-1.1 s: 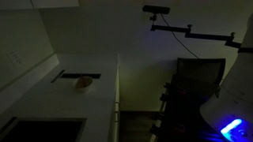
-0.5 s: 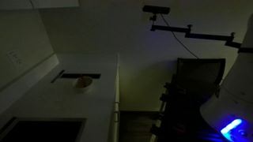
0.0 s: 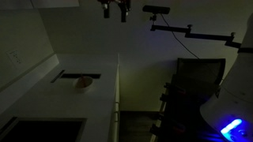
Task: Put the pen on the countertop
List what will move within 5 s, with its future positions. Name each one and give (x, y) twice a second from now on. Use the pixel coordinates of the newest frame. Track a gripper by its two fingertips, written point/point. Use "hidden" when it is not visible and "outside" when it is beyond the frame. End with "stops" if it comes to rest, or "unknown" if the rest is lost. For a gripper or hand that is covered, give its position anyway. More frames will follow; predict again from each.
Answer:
gripper: (122, 23)/(106, 19) (108, 42)/(91, 41) (110, 45)/(93, 45) (110, 45)/(93, 45) (110, 47)/(93, 48) (107, 57)/(91, 59) (102, 70)/(85, 73) (96, 74)/(81, 78) (92, 75)/(78, 80) (92, 76)/(78, 80) (91, 79)/(82, 82)

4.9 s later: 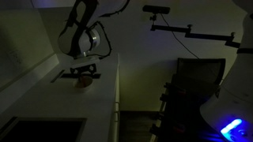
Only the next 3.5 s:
red pen: (83, 81) (83, 81) (83, 81) (84, 80) (85, 76) (90, 87) (87, 104) (91, 107)
gripper: (92, 78)/(80, 82) (90, 80)/(81, 82) (88, 82)/(81, 85) (83, 79)/(81, 80) (86, 75)/(84, 75) (92, 86)/(90, 86) (90, 103)/(88, 103) (94, 107)/(92, 107)

